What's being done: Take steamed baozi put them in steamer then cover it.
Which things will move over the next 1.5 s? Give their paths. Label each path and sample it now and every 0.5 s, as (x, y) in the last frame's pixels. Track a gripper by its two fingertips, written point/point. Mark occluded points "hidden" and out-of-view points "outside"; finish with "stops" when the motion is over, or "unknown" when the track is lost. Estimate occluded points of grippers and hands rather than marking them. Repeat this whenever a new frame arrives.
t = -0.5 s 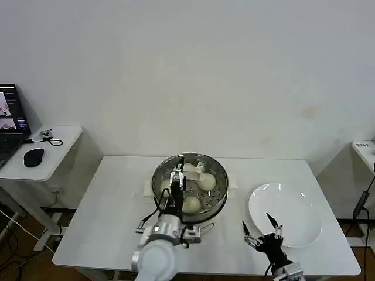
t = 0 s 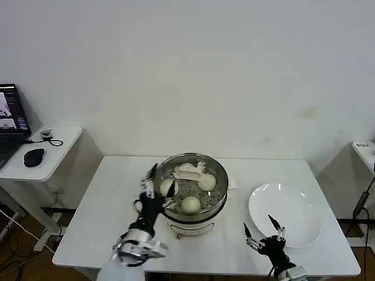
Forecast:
robot's left gripper: (163, 166)/(178, 181) (106, 180)/(133, 185) (85, 201)/(112, 201) (78, 212)/(105, 210)
robot's right gripper: (246, 220)/(267, 214) (251, 224)/(273, 217) (249, 226)/(271, 219) (244, 226)/(266, 219)

